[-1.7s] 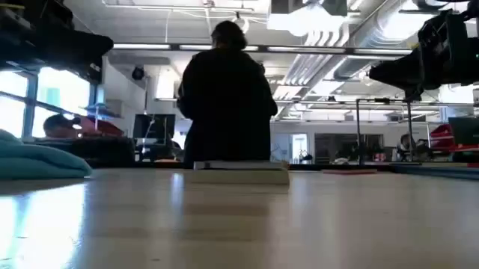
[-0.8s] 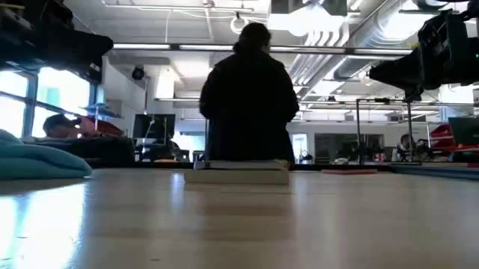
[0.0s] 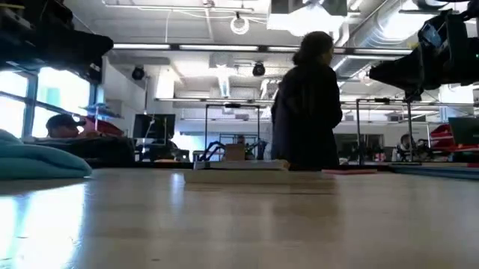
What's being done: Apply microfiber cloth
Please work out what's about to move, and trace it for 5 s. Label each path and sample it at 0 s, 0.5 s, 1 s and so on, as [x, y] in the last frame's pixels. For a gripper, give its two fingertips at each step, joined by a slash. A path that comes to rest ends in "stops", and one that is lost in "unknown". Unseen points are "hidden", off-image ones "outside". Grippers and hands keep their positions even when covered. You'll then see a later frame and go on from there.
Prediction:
phone in pink case: [350, 171] [350, 171] [350, 171] [350, 171] [350, 171] [350, 171] [347, 171] [336, 174] [340, 178] [373, 180] [380, 180]
left gripper: [112, 41]/[112, 45] [112, 41]/[112, 45] [112, 41]/[112, 45] [112, 41]/[112, 45] [113, 41]/[113, 44] [113, 40]/[113, 44] [115, 23]/[115, 27] [131, 35]/[131, 39] [157, 52]/[157, 56] [230, 69]/[229, 73] [296, 97]/[295, 101]
right gripper: [370, 75]/[370, 71] [372, 62]/[373, 56] [373, 49]/[375, 40] [369, 67]/[372, 59] [361, 106]/[364, 101] [353, 145]/[357, 142] [345, 169]/[353, 168] [335, 172]/[343, 170] [343, 175]/[351, 174] [394, 160]/[389, 155] [428, 169]/[417, 162]

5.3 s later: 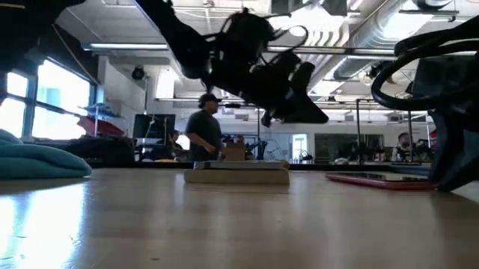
phone in pink case: [380, 180] [380, 180] [374, 179] [374, 178] [370, 158] [372, 145] [380, 65] [351, 26] [307, 33] [270, 53] [265, 35]
left gripper: [328, 117]/[326, 121] [345, 142]/[343, 146] [337, 152]/[335, 155] [343, 170]/[339, 173] [341, 170]/[338, 173] [338, 171]/[334, 174] [300, 86]/[298, 90] [252, 26]/[251, 31] [213, 20]/[214, 27] [186, 39]/[189, 48] [184, 29]/[187, 41]
right gripper: [442, 190]/[432, 182] [438, 191]/[418, 171] [402, 184]/[384, 160] [413, 188]/[392, 165] [384, 168]/[370, 144] [375, 149]/[376, 127] [377, 68]/[380, 52] [349, 19]/[352, 9] [308, 21]/[312, 13] [272, 44]/[278, 34] [266, 29]/[272, 23]

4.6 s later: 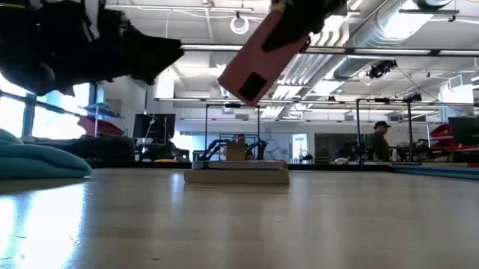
phone in pink case: [263, 58] [265, 29] [268, 0] hidden hidden hidden hidden hidden hidden [218, 5] [223, 8]
left gripper: [180, 43]/[183, 52] [184, 26]/[188, 38] [189, 10]/[192, 25] [196, 4]/[199, 9] [201, 0]/[204, 0] outside outside outside outside [206, 0]/[210, 0] [209, 1]/[213, 0]
right gripper: [265, 49]/[271, 38] [266, 24]/[272, 19] [268, 0]/[272, 0] outside outside outside outside outside outside [232, 31]/[240, 34] [237, 41]/[245, 43]

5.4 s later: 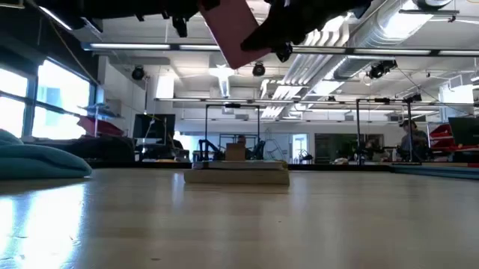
phone in pink case: [231, 21] [231, 27] [231, 31] [231, 34] [231, 36] [231, 36] [231, 39] [230, 42] [229, 45] [230, 44] [232, 42]
left gripper: [213, 4]/[219, 0] [214, 10]/[219, 3] [215, 13]/[220, 6] [216, 16]/[221, 9] [217, 16]/[221, 10] [217, 15]/[220, 9] [216, 17]/[220, 11] [217, 20]/[220, 14] [217, 23]/[220, 17] [218, 22]/[221, 15] [218, 20]/[221, 13]
right gripper: [242, 46]/[250, 45] [237, 37]/[246, 37] [233, 30]/[242, 30] [228, 24]/[238, 23] [226, 20]/[236, 20] [226, 20]/[236, 19] [227, 17]/[236, 17] [226, 12]/[235, 12] [226, 6]/[234, 8] [225, 4]/[233, 5] [223, 2]/[231, 3]

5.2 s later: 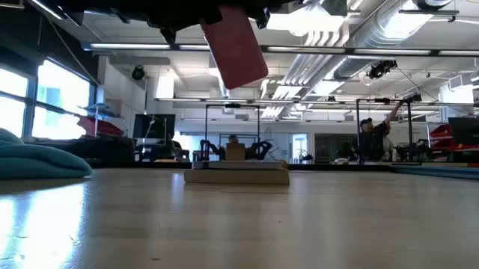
phone in pink case: [233, 41] [232, 40] [248, 28] [264, 17] [276, 10] [272, 23] [269, 36] [266, 46] [268, 45] [272, 47] [276, 61]
air duster can: hidden hidden hidden hidden hidden hidden hidden hidden hidden [43, 86] [89, 93]
left gripper: [219, 19]/[222, 12] [219, 19]/[222, 12] outside outside outside outside outside outside outside outside [95, 24]/[98, 21]
right gripper: [222, 1]/[231, 2] [222, 1]/[231, 2] outside outside outside outside outside [231, 16]/[239, 13] [232, 15]/[241, 12] [238, 19]/[246, 15] [245, 35]/[252, 31]

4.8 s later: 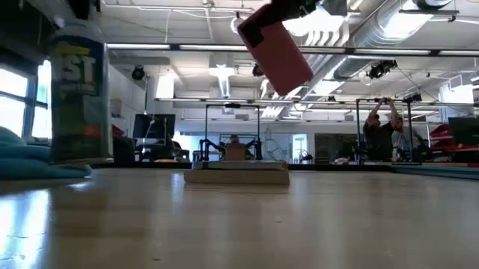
phone in pink case: [275, 51] [279, 77] [278, 83] [263, 81] [256, 83] [256, 83] [242, 82] [221, 81] [217, 82] [214, 86] [210, 90]
air duster can: [80, 90] [102, 97] [114, 102] [121, 106] [120, 114] stops
left gripper: [82, 18]/[90, 15] [113, 33]/[110, 30] [127, 42]/[121, 38] [133, 49]/[127, 44] [132, 58]/[126, 53] [134, 57]/[131, 53] [146, 43]/[151, 40] [158, 30]/[161, 28] [160, 42]/[165, 37] [158, 60]/[165, 49] [156, 77]/[164, 61]
right gripper: [242, 25]/[249, 22] [249, 50]/[257, 46] [249, 55]/[257, 51] [238, 50]/[245, 47] [234, 53]/[242, 50] [235, 54]/[243, 51] [224, 54]/[231, 51] [204, 54]/[211, 51] [201, 56]/[208, 53] [197, 61]/[204, 58] [193, 66]/[200, 63]

